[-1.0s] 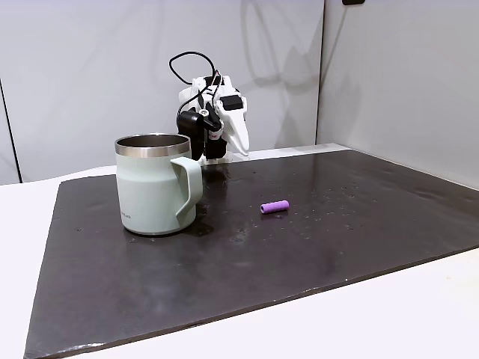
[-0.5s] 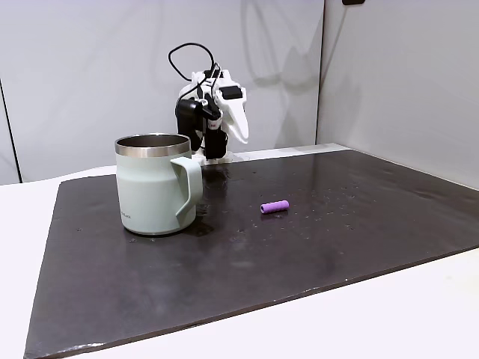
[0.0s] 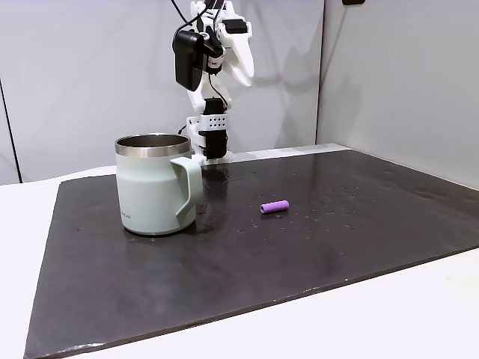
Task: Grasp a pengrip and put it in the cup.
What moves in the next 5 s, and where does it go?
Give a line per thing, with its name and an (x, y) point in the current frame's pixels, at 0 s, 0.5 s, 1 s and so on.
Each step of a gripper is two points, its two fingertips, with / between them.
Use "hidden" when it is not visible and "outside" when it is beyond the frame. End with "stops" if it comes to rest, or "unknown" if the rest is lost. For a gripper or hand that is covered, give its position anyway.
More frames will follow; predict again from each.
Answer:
purple pen grip: (275, 206) (275, 206) (275, 206) (274, 206) (272, 205) (268, 201) (265, 147) (235, 100) (191, 96) (161, 116) (159, 139)
white robot gripper: (252, 77)/(249, 86) (263, 121)/(255, 123) (274, 165)/(261, 160) (277, 195)/(263, 186) (274, 210)/(263, 201) (267, 206)/(263, 201) (264, 150)/(260, 146) (234, 102)/(232, 98) (188, 98)/(189, 94) (156, 98)/(158, 100) (147, 85)/(152, 104)

